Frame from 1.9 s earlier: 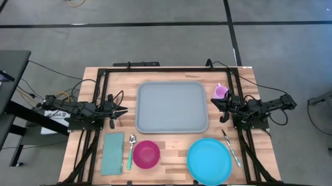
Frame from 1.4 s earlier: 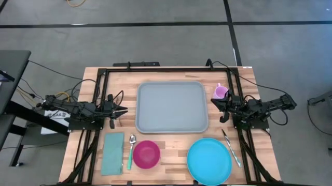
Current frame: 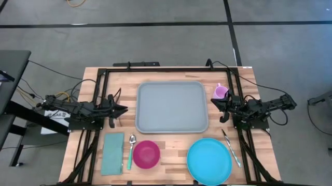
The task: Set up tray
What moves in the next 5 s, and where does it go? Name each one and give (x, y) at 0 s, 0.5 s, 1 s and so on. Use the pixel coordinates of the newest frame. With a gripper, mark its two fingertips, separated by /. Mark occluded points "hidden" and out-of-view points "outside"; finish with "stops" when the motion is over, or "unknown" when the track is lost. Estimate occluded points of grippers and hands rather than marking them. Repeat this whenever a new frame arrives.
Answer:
robot's left gripper: (128, 108)/(128, 110) (126, 102)/(127, 103) (123, 95)/(124, 97) (122, 93)/(123, 95) (122, 92)/(123, 94) (120, 91)/(121, 92) stops
robot's right gripper: (211, 100)/(211, 100) (211, 100)/(211, 100) (211, 100)/(211, 100) (217, 95)/(217, 95) (222, 95)/(222, 95) (227, 93)/(227, 93) (230, 85)/(230, 85) (232, 83)/(232, 83) (231, 84)/(231, 84) (226, 90)/(229, 90) (218, 97)/(222, 96)

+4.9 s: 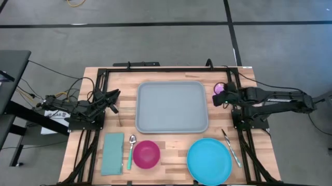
lilac cup: (220, 94) hidden hidden hidden hidden hidden hidden (197, 88) stops
robot's left gripper: (119, 90)/(120, 91) (119, 89)/(120, 90) (118, 89)/(120, 90) (118, 89)/(119, 90) (118, 89)/(119, 90) (118, 88)/(119, 89) (117, 88)/(119, 89) (117, 88)/(119, 89) (120, 91)/(121, 93) (129, 98)/(129, 100) (160, 104)/(161, 107)
robot's right gripper: (219, 94)/(223, 93) (215, 97)/(219, 96) (217, 97)/(218, 96) (201, 89)/(201, 88) (194, 93)/(194, 92) (191, 92)/(192, 91) (191, 90)/(193, 88) (195, 94)/(196, 92) (204, 114)/(205, 112) (211, 134)/(212, 131) (220, 140)/(221, 138)

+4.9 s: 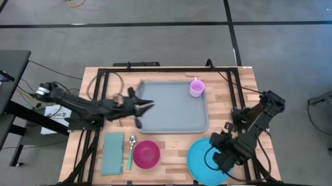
robot's left gripper: (153, 101)/(154, 104) (168, 104)/(169, 106) (165, 102)/(166, 105) stops
robot's right gripper: (218, 140)/(219, 138) (213, 147)/(214, 144) (214, 135)/(215, 133) (218, 125)/(219, 123) (216, 132)/(218, 130) (216, 137)/(217, 135) (215, 140)/(216, 138) (213, 141)/(214, 139) stops

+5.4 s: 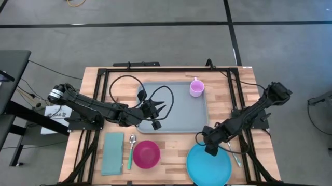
lilac cup: (197, 88) (197, 88) (197, 88) (197, 88) (196, 83) stops
blue plate: (209, 164) (204, 165) (194, 157) (181, 142) (181, 122) (180, 112) (180, 106) stops
robot's left gripper: (165, 102)/(166, 105) (165, 102)/(166, 105) (165, 102)/(166, 105) (165, 102)/(166, 105) (165, 102)/(166, 105) (165, 102)/(166, 105) (165, 102)/(166, 105) (165, 102)/(166, 105) (163, 100)/(164, 102) (167, 111)/(168, 113) (168, 109)/(169, 112)
robot's right gripper: (210, 143)/(211, 141) (209, 145)/(210, 143) (204, 147)/(204, 147) (190, 122)/(190, 122) (196, 110)/(196, 109) (193, 105)/(193, 105) (199, 98)/(199, 98) (199, 99)/(201, 98) (195, 99)/(197, 97) (197, 108)/(198, 105) (210, 115)/(211, 112)

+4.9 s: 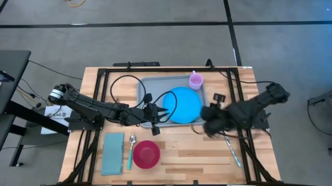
magenta bowl: (146, 154) (146, 154) (146, 154) (146, 155) (146, 156) (154, 151) (171, 132) (179, 111) (182, 105) stops
robot's left gripper: (169, 109)/(170, 112) (158, 122)/(159, 125) (149, 137)/(149, 140) (148, 137)/(149, 142) (150, 141)/(150, 147) (148, 144)/(149, 149) (167, 134)/(167, 135) (174, 102)/(174, 102) (176, 99)/(176, 99) (177, 96)/(178, 97) (176, 96)/(178, 97)
robot's right gripper: (206, 112)/(207, 108) (217, 124)/(217, 121) (219, 118)/(219, 115) (219, 118)/(219, 115) (218, 120)/(218, 116) (218, 120)/(218, 117) (218, 120)/(218, 117) (218, 120)/(218, 117) (218, 120)/(218, 117) stops

